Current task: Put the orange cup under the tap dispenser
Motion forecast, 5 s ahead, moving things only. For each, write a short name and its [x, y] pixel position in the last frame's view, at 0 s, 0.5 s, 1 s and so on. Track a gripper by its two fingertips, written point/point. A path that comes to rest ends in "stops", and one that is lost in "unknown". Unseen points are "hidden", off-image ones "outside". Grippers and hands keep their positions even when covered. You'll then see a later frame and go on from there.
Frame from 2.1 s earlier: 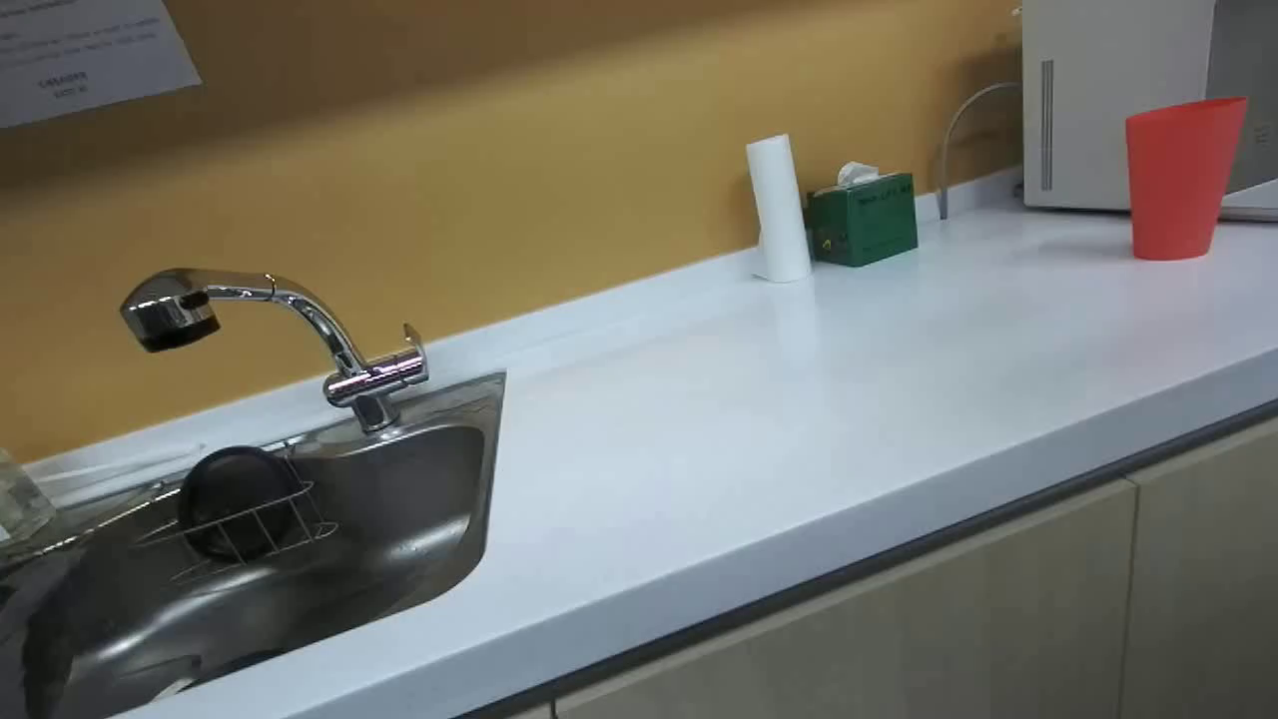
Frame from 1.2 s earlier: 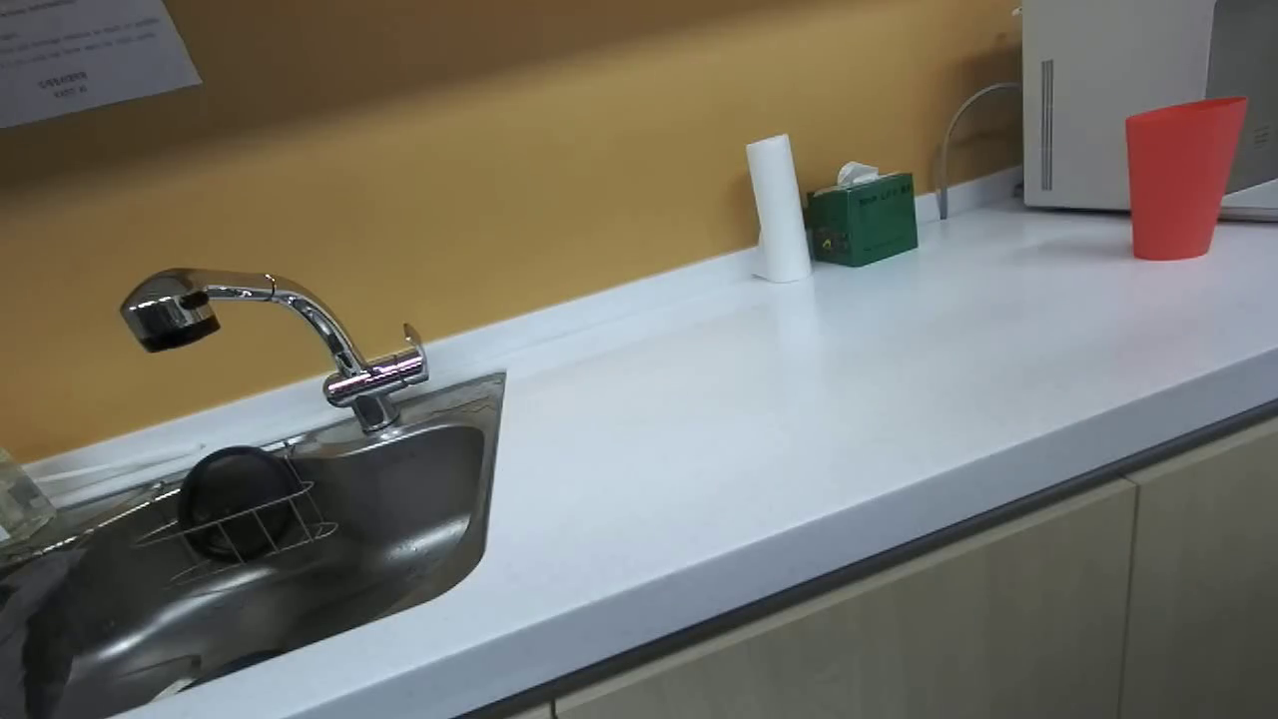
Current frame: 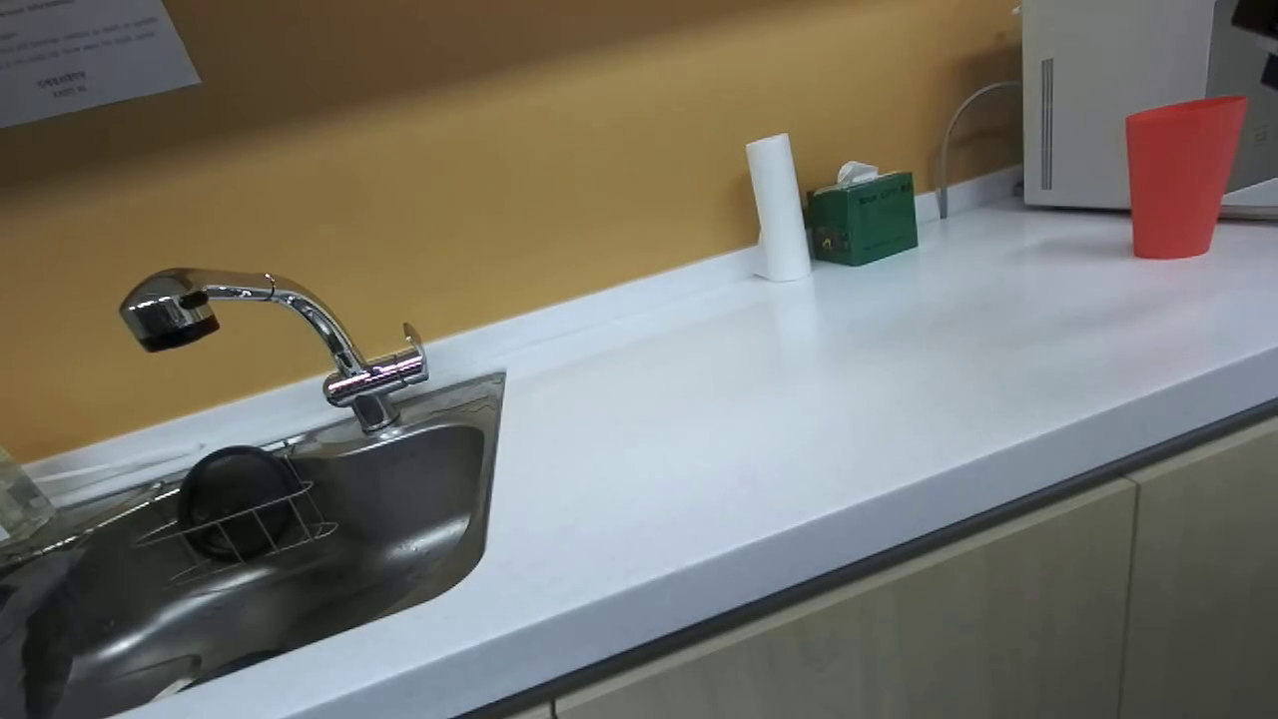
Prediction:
orange plastic cup: [1180, 178] [1180, 178] [1180, 178] [1180, 178] [1180, 178] [1180, 178] [1180, 178] [1180, 178] [1177, 179] [1164, 180] [1179, 149]
black robot gripper: [1276, 88]/[1276, 68] [1242, 117]/[1276, 94] [1211, 121]/[1276, 97] [1183, 119]/[1276, 94] [1174, 115]/[1276, 90] [1166, 124]/[1276, 98] [1162, 152]/[1275, 125] [1152, 174]/[1266, 148] [1133, 183]/[1245, 158] [1121, 186]/[1215, 162] [1143, 155]/[1230, 130]

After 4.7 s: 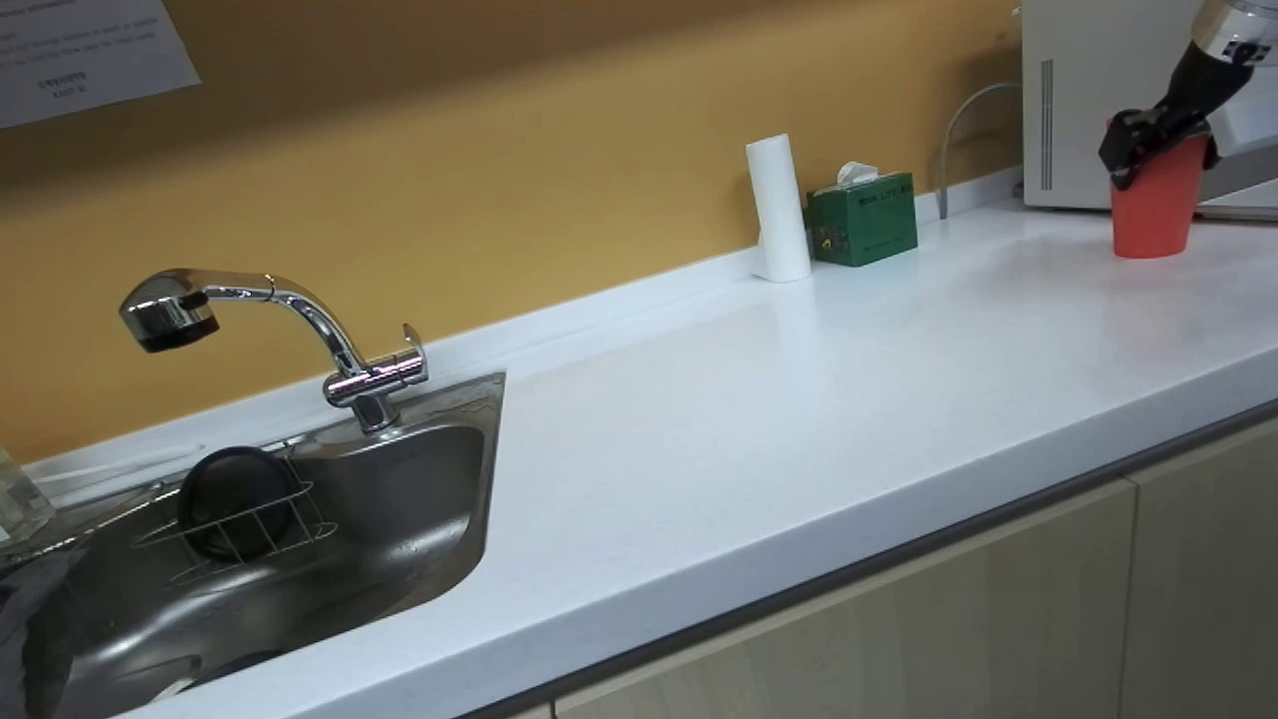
orange plastic cup: [1158, 180] [1190, 133] hidden hidden hidden hidden hidden hidden hidden hidden [1276, 130]
black robot gripper: [1120, 186]/[1206, 164] [1154, 139]/[1242, 113] outside outside outside outside outside outside [1276, 116]/[1276, 100] [1276, 126]/[1276, 110] [1268, 126]/[1276, 112]

